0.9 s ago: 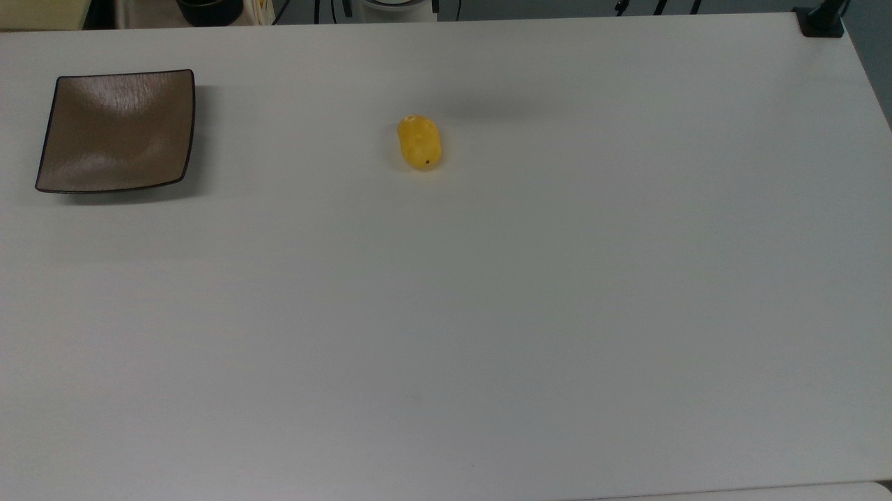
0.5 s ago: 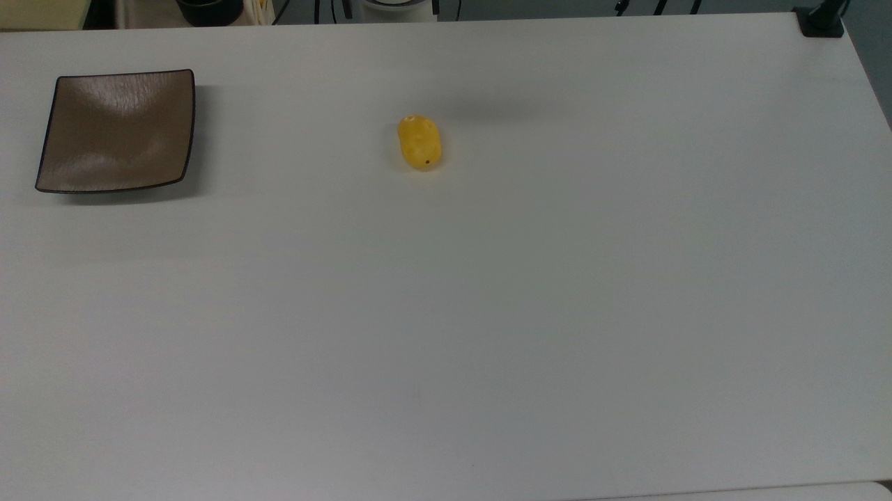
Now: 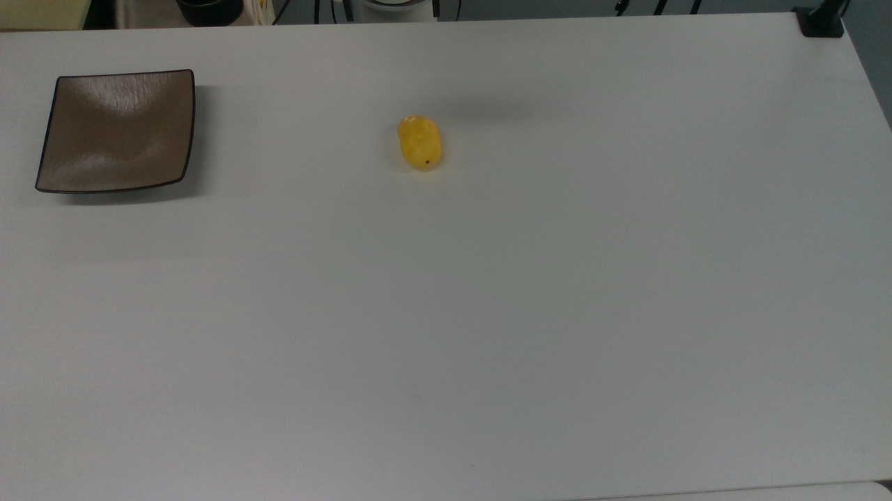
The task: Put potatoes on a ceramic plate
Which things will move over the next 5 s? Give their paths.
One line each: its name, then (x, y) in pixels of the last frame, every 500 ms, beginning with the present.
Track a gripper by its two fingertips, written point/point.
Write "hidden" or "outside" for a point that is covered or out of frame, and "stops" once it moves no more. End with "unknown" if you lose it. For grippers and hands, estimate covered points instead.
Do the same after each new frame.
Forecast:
yellow potato: (420, 142) (420, 142) (420, 142) (420, 142) (420, 142) (420, 142) (423, 142) (416, 138) (373, 105) (268, 73) (181, 65)
black two-finger gripper: (350, 19)/(438, 15) (374, 22)/(455, 11) (394, 51)/(468, 37) (405, 93)/(472, 81) (404, 128)/(466, 117) (399, 146)/(458, 135) (401, 151)/(447, 140) (393, 148)/(436, 137) (349, 116)/(397, 109) (242, 86)/(298, 80) (157, 75)/(213, 70)

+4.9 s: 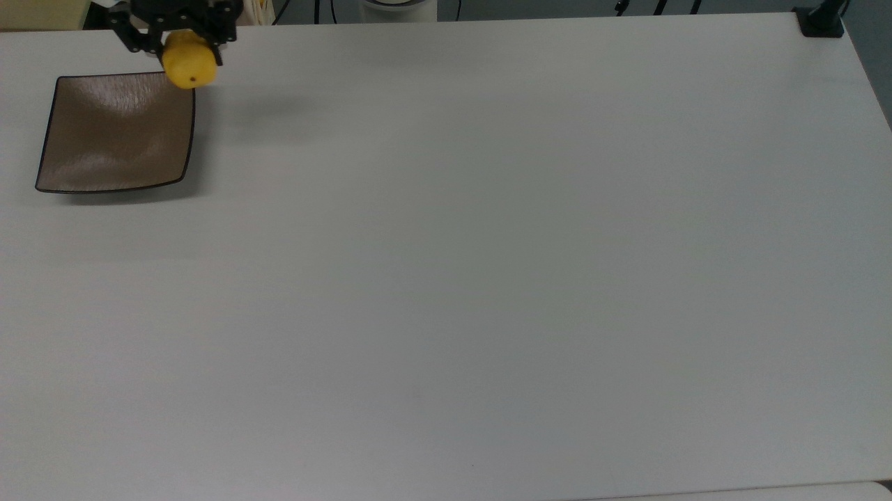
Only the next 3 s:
yellow potato: (188, 58) (135, 106) (123, 137) stops
black two-finger gripper: (164, 68)/(220, 64) (112, 116)/(165, 110) (100, 145)/(151, 141) (91, 145)/(158, 139) (77, 68)/(156, 64) outside outside

